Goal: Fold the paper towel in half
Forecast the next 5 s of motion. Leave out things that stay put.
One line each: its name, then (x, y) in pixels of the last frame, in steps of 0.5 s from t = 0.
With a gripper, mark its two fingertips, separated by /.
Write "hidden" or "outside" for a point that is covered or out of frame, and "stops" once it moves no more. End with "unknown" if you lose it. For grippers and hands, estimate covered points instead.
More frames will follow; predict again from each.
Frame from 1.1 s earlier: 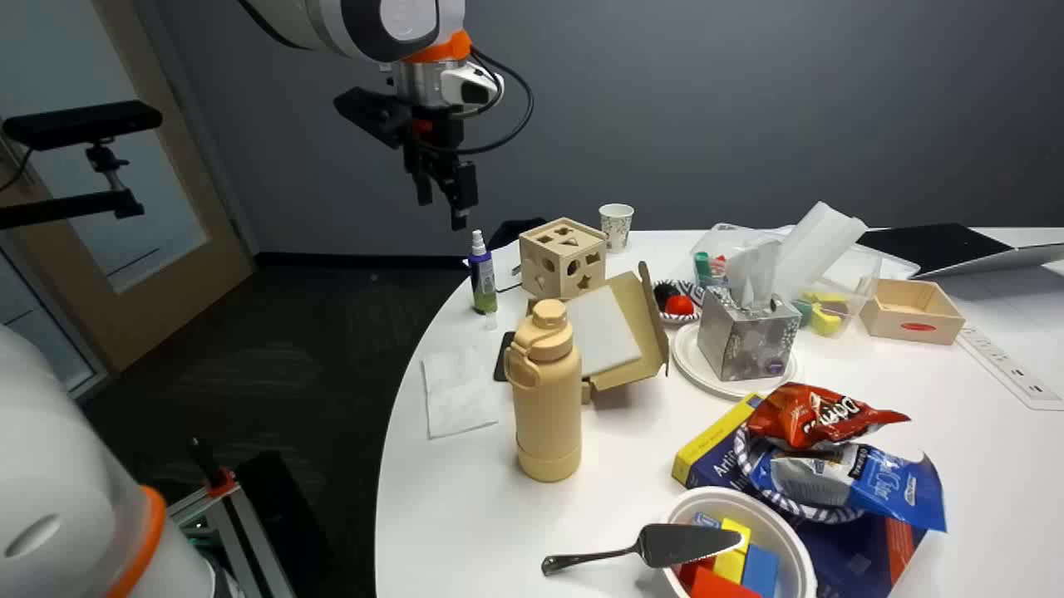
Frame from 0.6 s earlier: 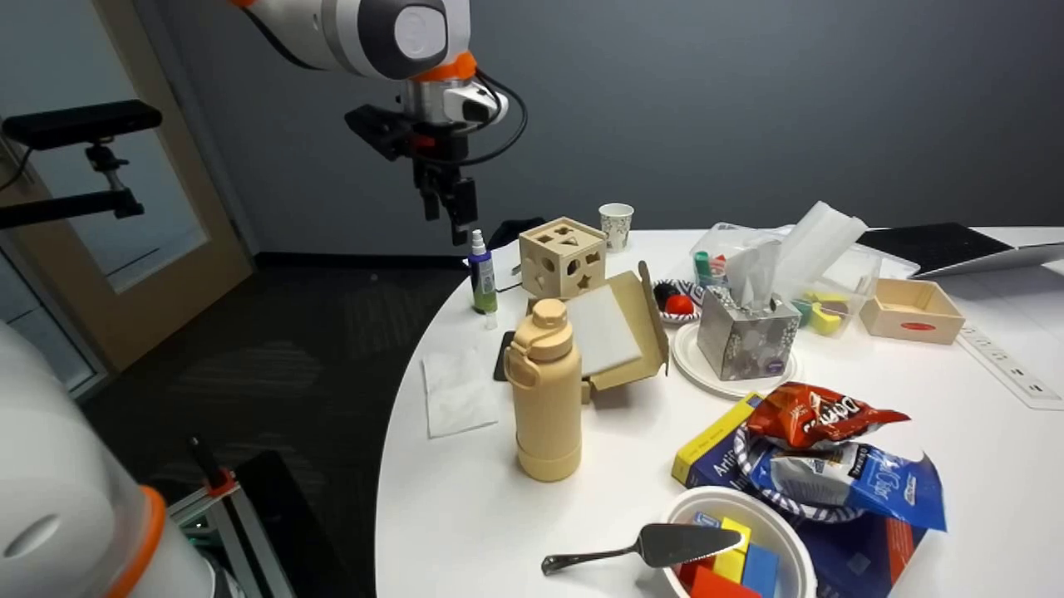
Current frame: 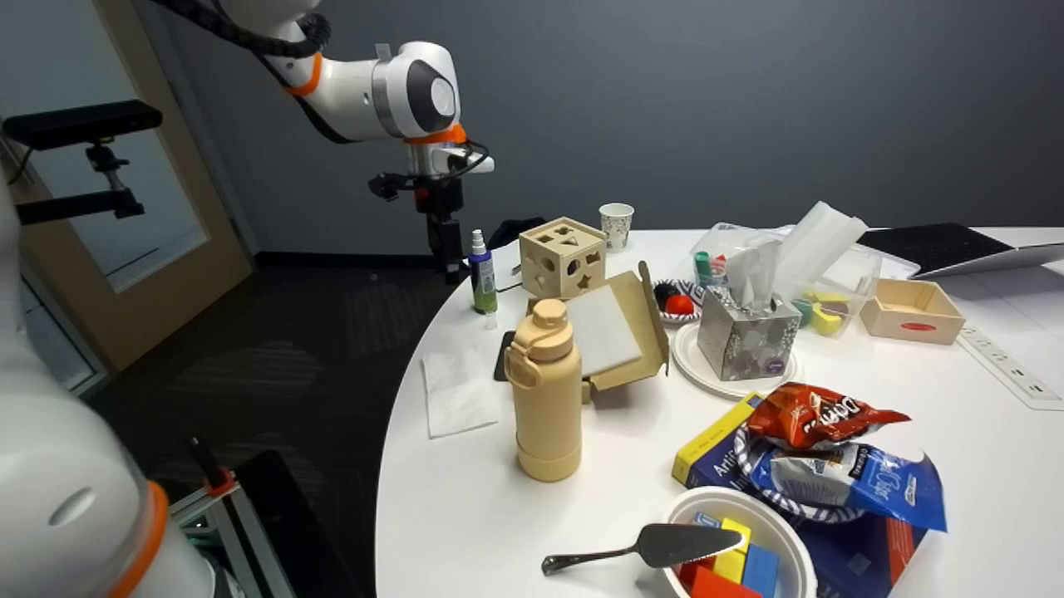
white paper towel: (459, 392) (459, 392) (459, 392) (459, 392) (459, 392) (459, 392) (459, 391) (460, 375) (462, 362) (463, 357) (464, 354)
gripper: (455, 286)/(444, 275) (443, 313)/(433, 307) (441, 340)/(430, 334) (444, 351)/(433, 346) (445, 358)/(435, 353) (441, 362)/(438, 360) (440, 363)/(440, 363) (447, 348)/(447, 348) (448, 337)/(448, 337) (447, 325)/(447, 325) (450, 325)/(450, 325)

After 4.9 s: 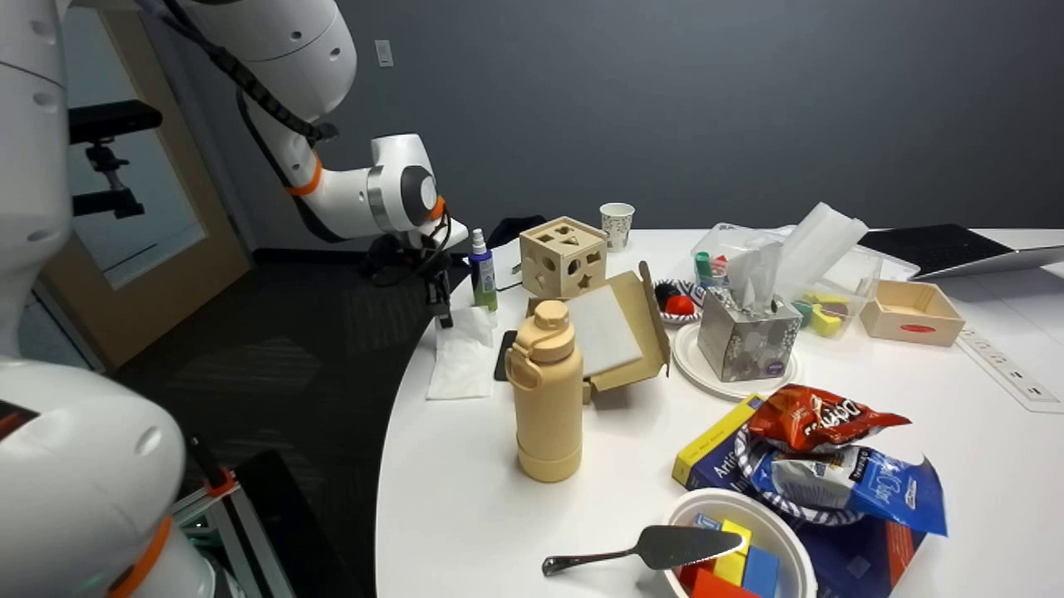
white paper towel: (464, 354) (465, 354) (465, 355) (465, 360) (462, 370) (459, 380) (456, 388) stops
gripper: (448, 325)/(448, 325) (455, 322)/(455, 322) (453, 322)/(453, 321) (443, 337)/(443, 337) (435, 353)/(435, 352) (437, 372)/(439, 369) (430, 384)/(439, 369) (413, 388)/(436, 354) (426, 385)/(448, 349) (442, 388)/(457, 358) (447, 384)/(451, 376)

